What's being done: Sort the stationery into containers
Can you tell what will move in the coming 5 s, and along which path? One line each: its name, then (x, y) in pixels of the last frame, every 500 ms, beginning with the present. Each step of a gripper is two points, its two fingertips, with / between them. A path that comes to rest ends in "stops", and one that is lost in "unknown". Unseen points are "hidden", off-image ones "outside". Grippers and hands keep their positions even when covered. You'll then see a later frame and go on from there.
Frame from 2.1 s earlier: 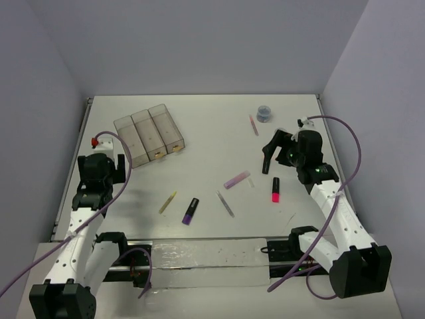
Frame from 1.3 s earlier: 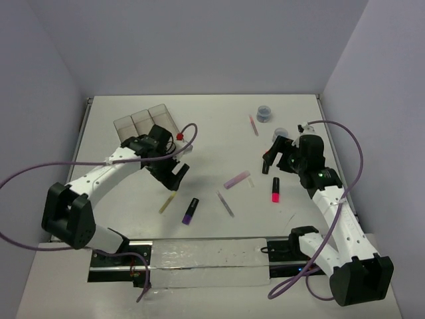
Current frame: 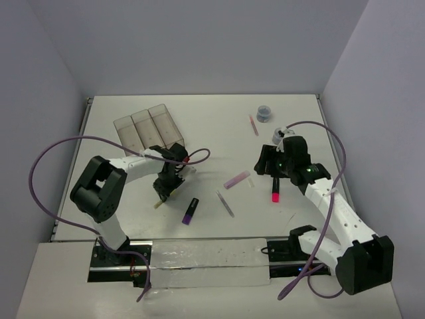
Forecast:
slim yellow highlighter pen: (165, 198) (169, 188) (170, 176) (169, 175) hidden (138, 110) (143, 110) hidden (173, 138) stops
clear pen cap: (251, 183) (251, 183) (251, 183) (252, 182) hidden hidden (233, 116) hidden hidden hidden hidden
robot's left gripper: (165, 201)/(165, 201) (171, 185)/(171, 185) (170, 178)/(170, 178) (169, 177)/(169, 177) (154, 152)/(154, 152) (128, 114)/(128, 114) (155, 109)/(155, 109) (162, 129)/(162, 129) (174, 143)/(174, 143) stops
robot's right gripper: (255, 168)/(272, 170) (246, 181)/(255, 180) (246, 184)/(256, 182) (251, 181)/(253, 181) (251, 153)/(253, 152) (238, 118)/(240, 116) (225, 121)/(227, 118) (233, 144)/(233, 142) (235, 154)/(235, 152) (237, 156)/(237, 151) (239, 157)/(238, 150)

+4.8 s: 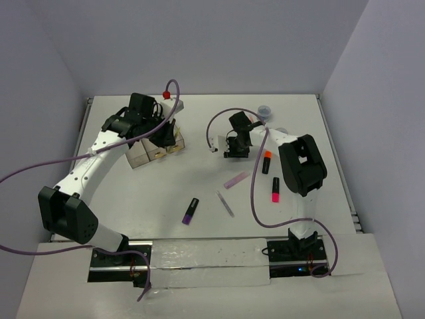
slim yellow highlighter pen: (174, 140) (173, 139) (164, 135) (156, 138) (151, 141) (150, 141) (150, 141) (150, 141) (155, 141) (160, 141) (166, 142)
clear pen cap: hidden (240, 154) (240, 154) (240, 154) (240, 154) (240, 154) (240, 154) (239, 142) (222, 129) (199, 116) (176, 104)
robot's left gripper: (175, 143)/(175, 143) (173, 142)/(173, 142) (167, 136)/(167, 136) (156, 143)/(156, 143) (152, 145)/(152, 145) (151, 145)/(151, 145) (150, 145)/(150, 145) (152, 147)/(152, 147) (162, 137)/(162, 137) (170, 144)/(170, 144) (169, 144)/(169, 144)
robot's right gripper: (239, 158)/(238, 150) (236, 148)/(236, 139) (229, 93)/(235, 94) (236, 124)/(243, 134) (236, 150)/(241, 158) (240, 151)/(245, 160) (240, 153)/(243, 158) (239, 150)/(240, 150) (216, 75)/(217, 75) (181, 84)/(181, 82) (175, 97)/(175, 96)

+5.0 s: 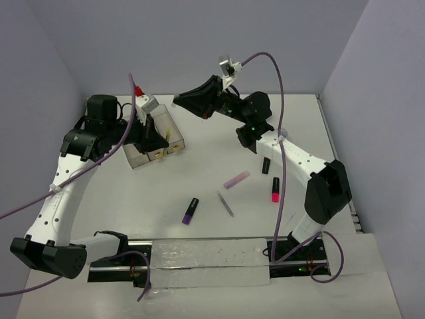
clear pen cap: (174, 103) (170, 109) (169, 115) stops
robot's right gripper: (174, 99)/(174, 98) (167, 111)/(167, 110) (167, 115)/(168, 114) (166, 117)/(166, 116) (166, 118)/(166, 117) (166, 116)/(166, 115) stops

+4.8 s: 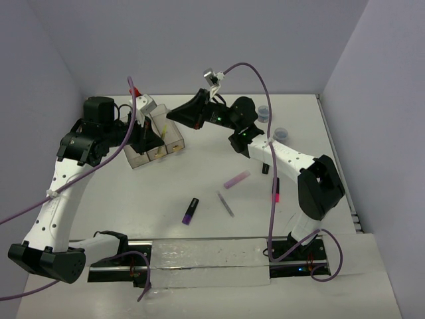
slim yellow highlighter pen: (162, 140) (162, 140) (162, 141) (162, 142) (161, 144) (158, 144) (155, 149) stops
clear pen cap: (168, 114) (167, 116) (167, 116) (167, 116) (168, 116) (167, 119) (164, 123) (162, 125) (162, 126) stops
robot's left gripper: (164, 142)/(164, 142) (164, 142)/(164, 142) (164, 143)/(164, 143) (164, 143)/(164, 143) (163, 145)/(163, 145) (159, 146)/(159, 146) (155, 150)/(155, 150) stops
robot's right gripper: (167, 114)/(168, 113) (166, 116)/(166, 116) (165, 117)/(166, 117) (165, 117)/(166, 116) (167, 117)/(168, 116) (166, 120)/(166, 119) (160, 124)/(161, 124) (160, 124)/(161, 124) (160, 125)/(160, 125) stops

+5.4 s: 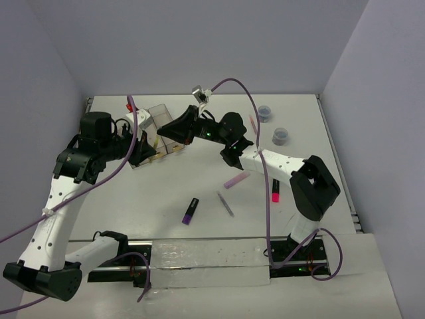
slim yellow highlighter pen: (154, 150) (153, 143) (153, 133) (155, 123) (156, 117) (156, 117) (157, 121) (171, 174) (171, 165) (165, 119) (167, 112)
clear pen cap: (159, 130) (158, 126) (156, 119) (157, 110) (157, 104) (157, 105) (157, 110) (165, 164) (166, 154) (161, 112) hidden
robot's left gripper: (156, 151)/(156, 151) (155, 146)/(155, 146) (155, 136)/(155, 136) (157, 123)/(157, 123) (156, 119)/(156, 119) (157, 119)/(157, 119) (156, 120)/(156, 120) (154, 93)/(154, 93) (152, 91)/(152, 91) (136, 106)/(136, 106) (132, 121)/(132, 121)
robot's right gripper: (157, 130)/(158, 130) (157, 127)/(157, 126) (154, 122)/(155, 121) (156, 110)/(157, 109) (156, 107)/(157, 106) (155, 109)/(156, 107) (155, 110)/(156, 109) (166, 166)/(166, 165) (167, 157)/(167, 156) (154, 96)/(155, 95) (165, 102)/(166, 101)

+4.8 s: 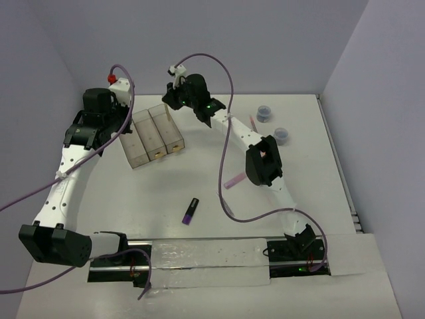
slim yellow highlighter pen: (167, 109) (168, 118) (168, 125) (167, 130) stops
slim grey-purple pen: (225, 204) (225, 204) (225, 204) (225, 204) (225, 203) (226, 203) (211, 179) (174, 105) (159, 102) (159, 114) (163, 120)
robot's left gripper: (131, 120)/(131, 120) (132, 122)/(132, 122) (132, 122)/(132, 122) (124, 133)/(125, 133) (102, 156)/(106, 156) (96, 161)/(100, 161) (98, 164)/(102, 164) stops
robot's right gripper: (163, 99)/(164, 98) (164, 113)/(165, 112) (161, 125)/(174, 116) (190, 126)/(207, 117) (221, 194)/(238, 186) (222, 204)/(230, 200) (223, 196)/(223, 196) (161, 75)/(161, 75) (161, 109)/(161, 109) (159, 118)/(162, 115) (163, 119)/(173, 112)

